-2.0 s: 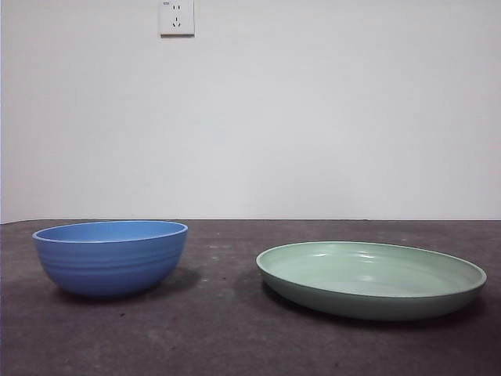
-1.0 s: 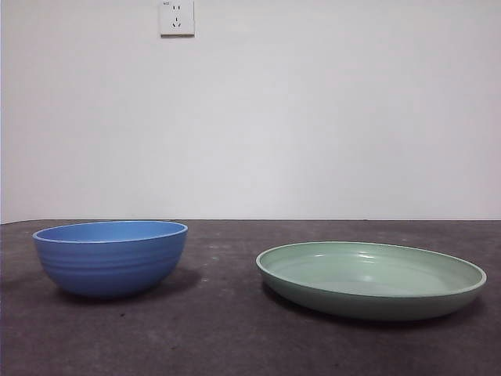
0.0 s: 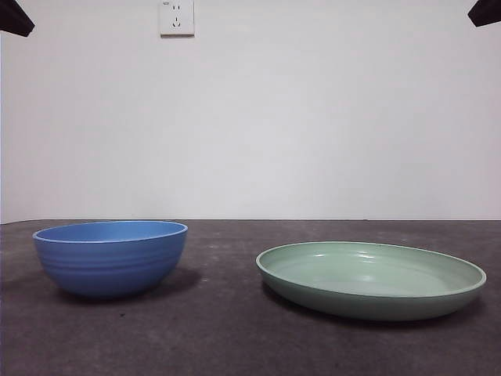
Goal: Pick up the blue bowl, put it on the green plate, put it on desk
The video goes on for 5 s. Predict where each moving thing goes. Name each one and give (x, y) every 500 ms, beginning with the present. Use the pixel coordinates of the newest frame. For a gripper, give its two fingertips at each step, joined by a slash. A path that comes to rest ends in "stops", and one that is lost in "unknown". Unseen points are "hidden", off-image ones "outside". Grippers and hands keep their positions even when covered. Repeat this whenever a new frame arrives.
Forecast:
blue bowl: (110, 258) (110, 258) (110, 258) (110, 258) (110, 258) (110, 258) (111, 256) (114, 244) (141, 203) (234, 152) (328, 203)
left gripper: outside outside outside (60, 83)/(0, 131) (80, 191)/(3, 238) (88, 236)/(20, 266) (75, 246)/(38, 259) (62, 239)/(51, 239) (89, 193)/(81, 193) (180, 143)/(172, 143) (270, 191)/(262, 190)

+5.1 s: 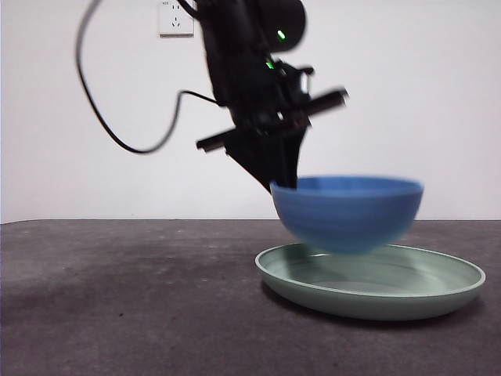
blue bowl: (347, 214) (358, 242) (365, 249) (362, 254) stops
left gripper: (289, 201)/(280, 200) (302, 228)/(293, 226) (320, 220)/(290, 221) (342, 203)/(277, 210) (293, 33)/(219, 59) outside outside outside outside outside outside

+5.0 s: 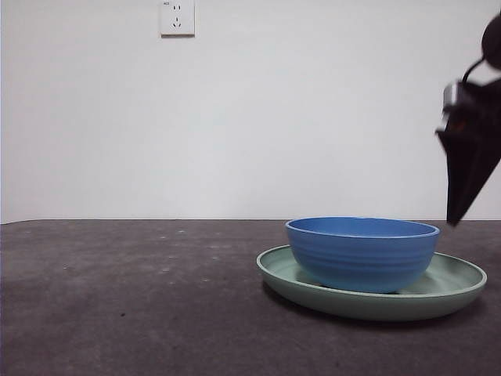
blue bowl: (362, 255) (362, 255) (361, 254) (342, 249) (270, 202) (227, 244) (217, 258) stops
green plate: (371, 280) (371, 280) (370, 280) (353, 275) (278, 228) (234, 271) (221, 287) stops
right gripper: (452, 226)/(499, 243) (429, 259)/(472, 276) (432, 269)/(449, 275) (431, 264)/(438, 266) (359, 215)/(367, 216) (323, 257)/(330, 257) (308, 221)/(347, 234) (373, 90)/(444, 112) outside outside outside

